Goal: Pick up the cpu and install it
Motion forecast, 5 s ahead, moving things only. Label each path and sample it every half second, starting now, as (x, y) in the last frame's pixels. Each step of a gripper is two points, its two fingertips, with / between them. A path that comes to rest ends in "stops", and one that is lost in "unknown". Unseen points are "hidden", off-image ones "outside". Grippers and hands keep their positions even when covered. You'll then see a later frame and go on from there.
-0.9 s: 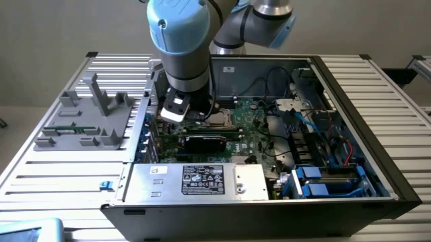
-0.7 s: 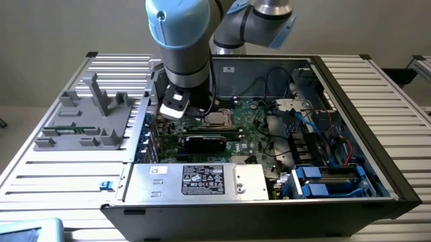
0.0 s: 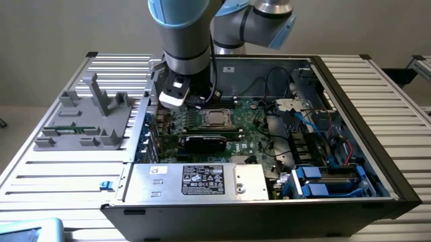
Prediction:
gripper: (196, 106)/(196, 107) (196, 108)/(196, 108) (196, 112)/(196, 112) (196, 112)/(197, 112) (199, 110)/(199, 111) (201, 109)/(202, 110) (204, 109)/(204, 109) (207, 108)/(207, 108) (209, 107)/(210, 107) (211, 106)/(212, 106) (214, 104)/(214, 104)

